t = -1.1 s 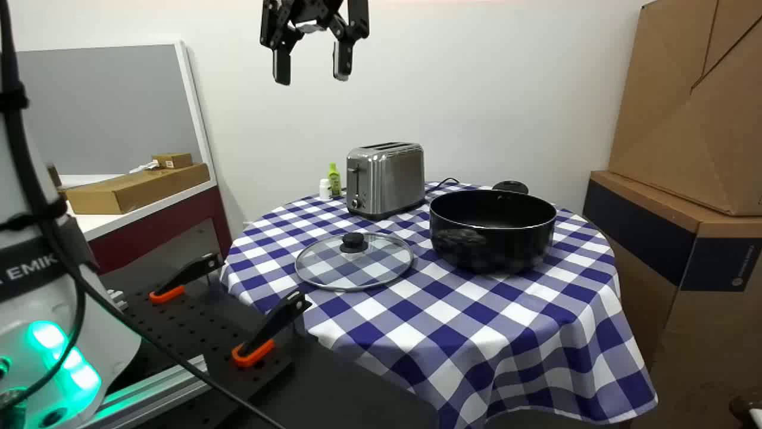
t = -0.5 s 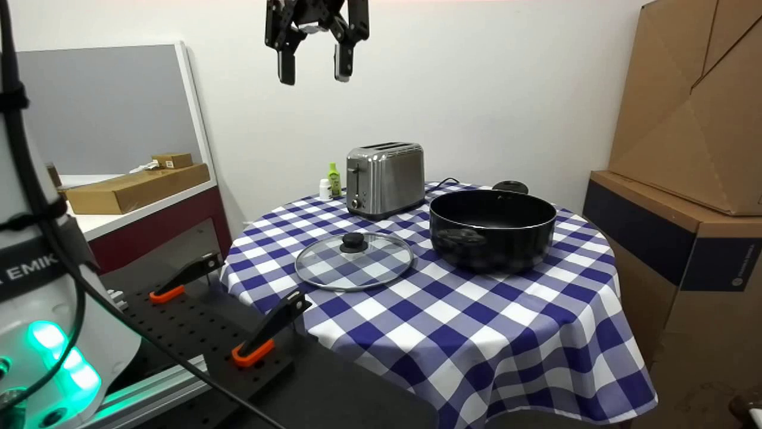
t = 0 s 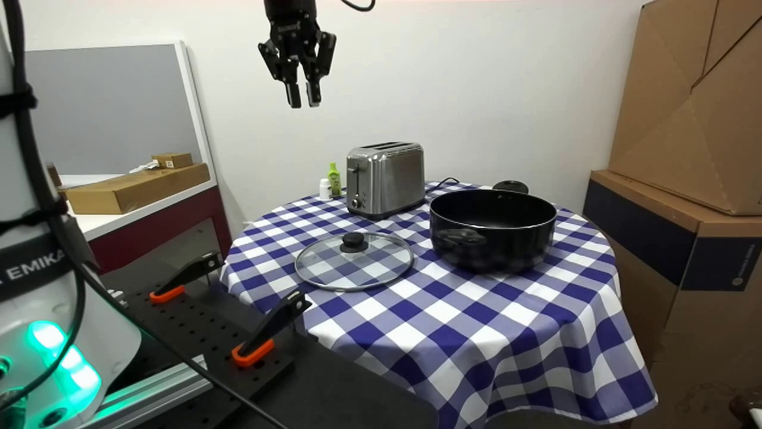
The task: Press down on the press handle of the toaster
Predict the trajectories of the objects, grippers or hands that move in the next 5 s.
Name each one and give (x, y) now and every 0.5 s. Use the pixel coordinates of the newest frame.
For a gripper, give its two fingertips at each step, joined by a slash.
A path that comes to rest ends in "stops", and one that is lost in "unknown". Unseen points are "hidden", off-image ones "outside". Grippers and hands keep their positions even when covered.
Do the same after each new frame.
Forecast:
toaster press handle: (354, 169) (354, 169) (354, 169) (354, 170) (354, 179) (355, 192) stops
gripper: (318, 106)/(300, 108) (318, 125)/(318, 125) (348, 152)/(348, 152) (354, 163)/(354, 163) (354, 167)/(353, 167) (355, 185)/(355, 185) (355, 190)/(355, 190) (345, 192)/(345, 192) (338, 180)/(338, 179) (341, 163)/(325, 160) (355, 139)/(323, 132)

